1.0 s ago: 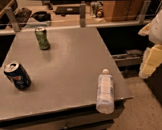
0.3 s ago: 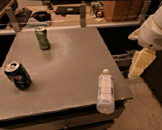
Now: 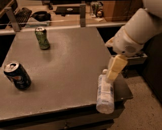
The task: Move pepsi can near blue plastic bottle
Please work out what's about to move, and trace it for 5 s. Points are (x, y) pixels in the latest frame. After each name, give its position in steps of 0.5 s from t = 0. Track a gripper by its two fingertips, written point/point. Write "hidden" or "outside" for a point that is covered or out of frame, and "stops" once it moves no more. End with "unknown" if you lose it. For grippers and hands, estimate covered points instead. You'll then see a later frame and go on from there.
blue Pepsi can: (17, 75) (17, 75) (17, 75) (17, 75) (17, 75) (17, 75) (16, 75) (19, 73) (29, 67) (58, 60) (83, 57)
robot gripper with yellow fingers: (109, 81)/(106, 45) (87, 87)/(85, 53) (85, 87)/(83, 53) (63, 88)/(62, 54) (43, 87)/(44, 53) (26, 87)/(30, 54) (13, 87)/(20, 60) (8, 85)/(16, 62) (22, 77)/(26, 57) (52, 69)/(56, 51) (75, 65)/(81, 47)

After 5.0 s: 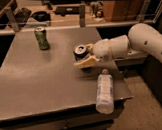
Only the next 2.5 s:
blue Pepsi can: (83, 57) (93, 57) (94, 57) (97, 58) stops
robot gripper with yellow fingers: (75, 65)/(81, 47) (85, 63)/(91, 47) (87, 63)/(93, 47) (89, 69)/(95, 47) (91, 74)/(97, 45) (109, 68)/(111, 39)

